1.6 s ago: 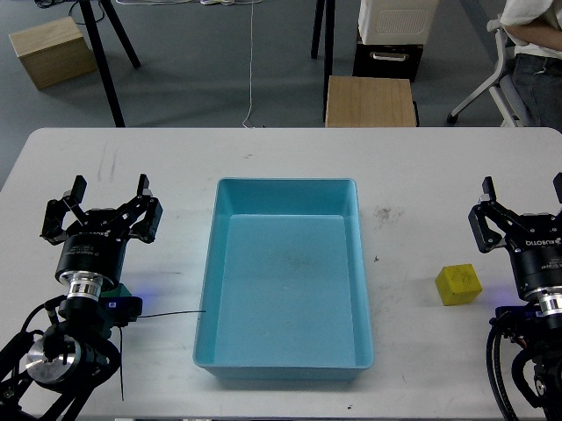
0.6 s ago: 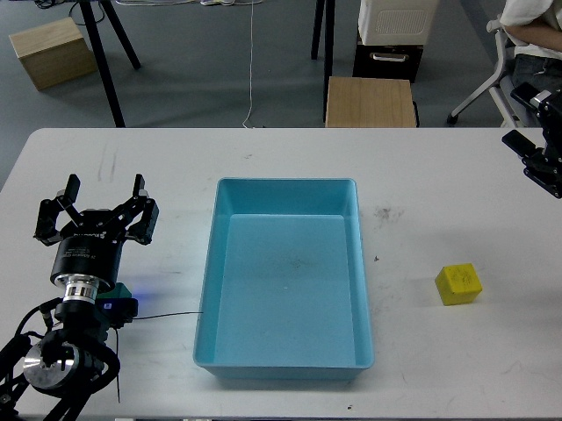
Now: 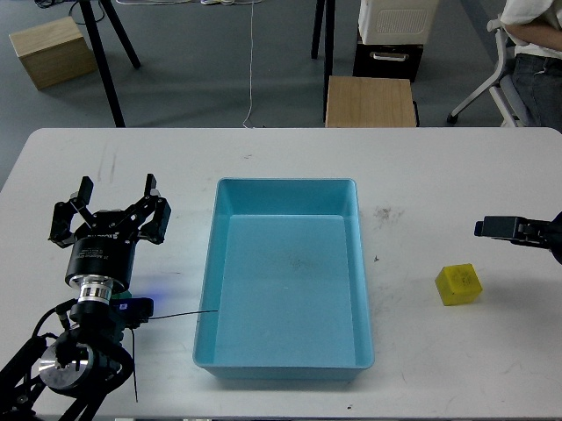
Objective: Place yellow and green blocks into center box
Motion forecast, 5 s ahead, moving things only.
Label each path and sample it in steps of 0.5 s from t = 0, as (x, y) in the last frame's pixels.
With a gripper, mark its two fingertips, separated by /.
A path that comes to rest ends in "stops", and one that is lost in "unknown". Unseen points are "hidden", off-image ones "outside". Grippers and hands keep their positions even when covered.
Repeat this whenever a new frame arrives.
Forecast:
yellow block: (458, 284) (458, 284) (458, 284) (457, 272) (444, 202) (374, 157) (315, 245) (292, 278) (282, 295) stops
robot's left gripper: (96, 179)/(154, 177) (95, 180)/(153, 178) (96, 180)/(154, 178) (91, 182)/(149, 180) (91, 183)/(149, 181) (91, 183)/(149, 181) (80, 179)/(138, 176) (78, 177)/(136, 173) (78, 178)/(137, 174) (41, 124)/(109, 132) outside/(4, 37)
robot's right gripper: (479, 224)/(524, 235) (440, 272)/(484, 273) (433, 280)/(474, 278) (441, 289)/(451, 289) (449, 209)/(449, 209) (358, 136)/(358, 136) (309, 263)/(309, 262) (294, 283)/(294, 277) (289, 304)/(291, 255) (246, 165)/(269, 122) outside

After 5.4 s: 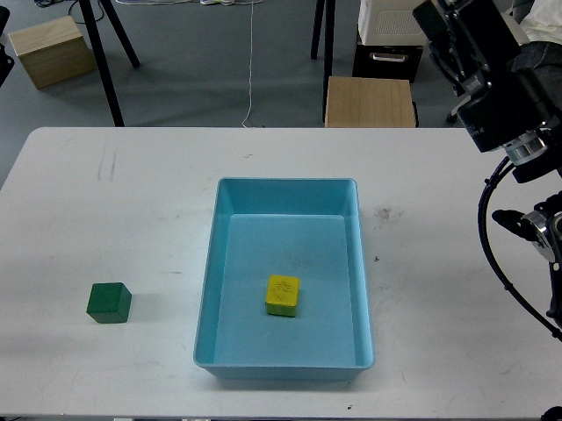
green block: (109, 303) (109, 303) (109, 303) (109, 302) (109, 302) (110, 301) (109, 300) (107, 298) (105, 296) (118, 268) (165, 199)
robot's left gripper: outside/(0, 12) (48, 35)/(21, 40) (126, 185)/(90, 154) (125, 276)/(102, 232) (111, 304)/(92, 259) (98, 305)/(78, 263) (111, 308)/(94, 270) (121, 304)/(107, 272) (114, 307)/(100, 276) (110, 280)/(106, 272) (89, 160)/(85, 153)
robot's right gripper: outside/(428, 9) outside/(532, 154) outside outside outside outside outside outside stops

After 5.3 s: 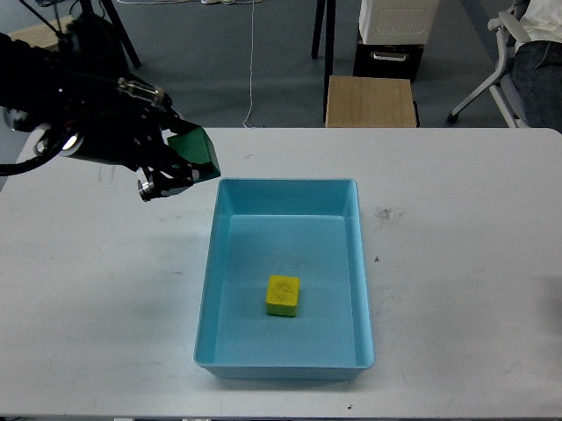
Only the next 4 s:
green block: (194, 155) (275, 233) (294, 276) (288, 283) stops
robot's left gripper: (162, 136)/(158, 128) (313, 243)/(314, 232) (307, 279)/(306, 258) (300, 297)/(296, 256) (318, 221)/(302, 175) (227, 68)/(241, 97) (139, 115)/(189, 144) (124, 152)/(177, 166) unknown
robot's right gripper: outside outside outside outside outside/(554, 217) outside/(533, 148) outside/(527, 175) outside/(519, 201) unknown

